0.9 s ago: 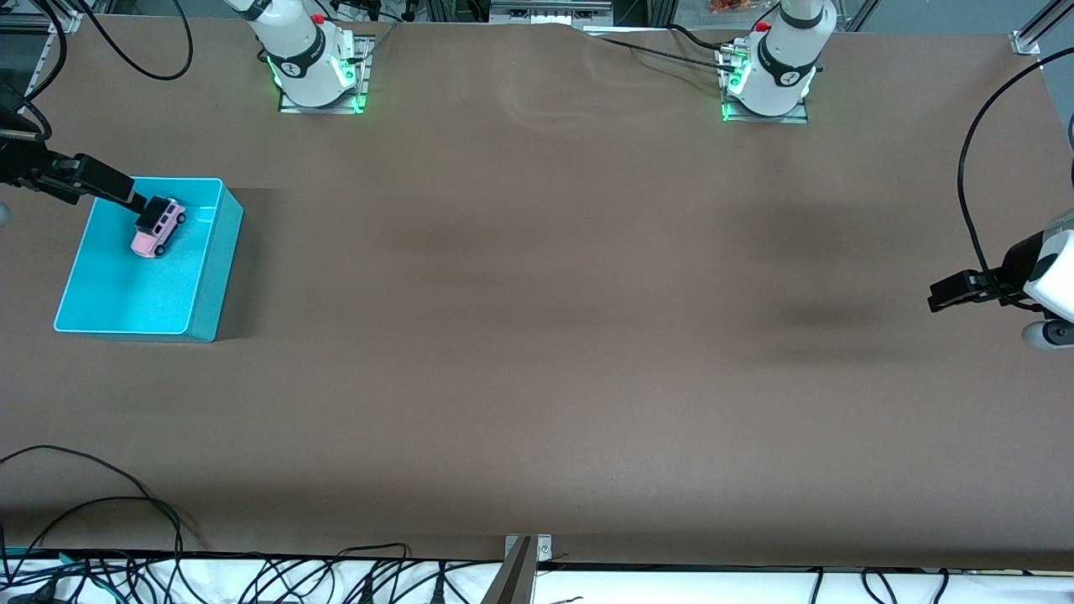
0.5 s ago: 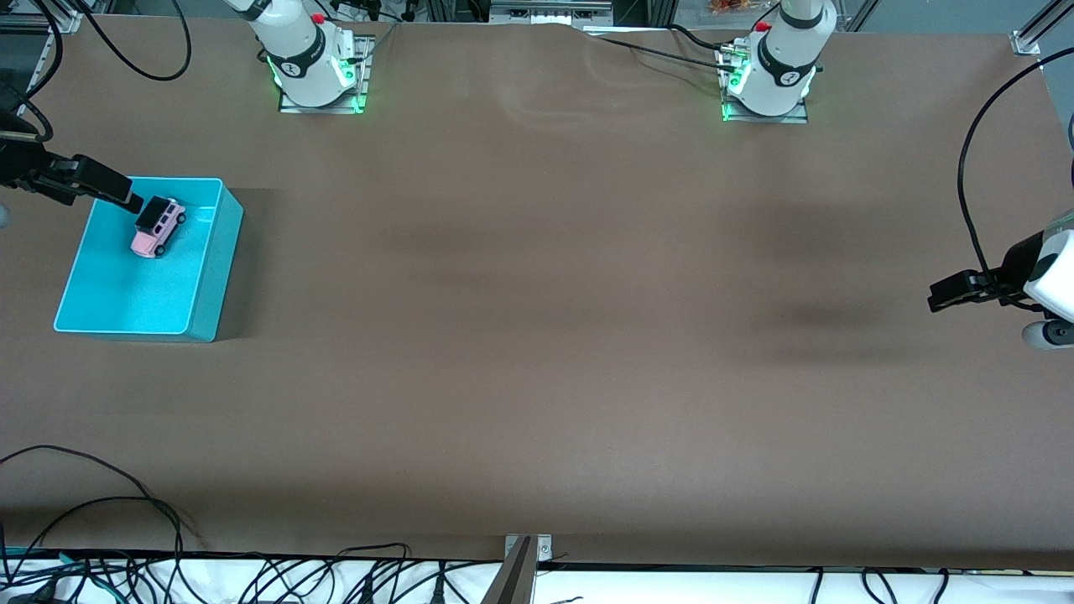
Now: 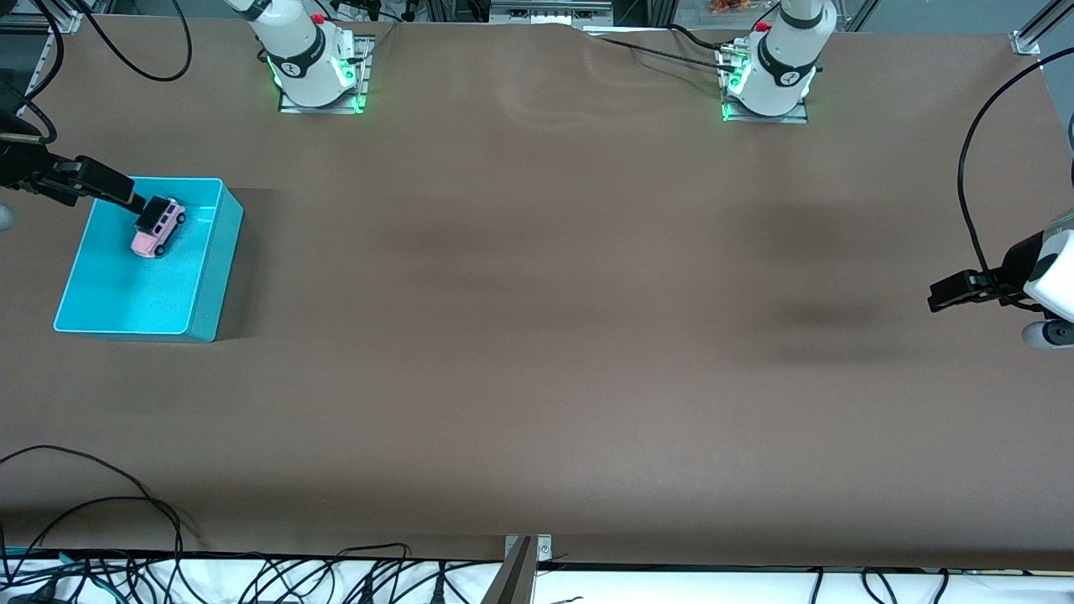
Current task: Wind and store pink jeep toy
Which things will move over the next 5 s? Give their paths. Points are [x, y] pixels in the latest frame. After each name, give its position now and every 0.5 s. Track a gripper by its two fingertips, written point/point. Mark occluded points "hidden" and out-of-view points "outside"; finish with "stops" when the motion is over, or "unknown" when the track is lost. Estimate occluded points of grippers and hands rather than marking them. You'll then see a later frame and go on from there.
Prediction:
robot's right gripper: [78, 200]/[138, 206] [75, 203]/[142, 205] [70, 208]/[138, 206] [63, 208]/[130, 207] [49, 208]/[116, 209] stops

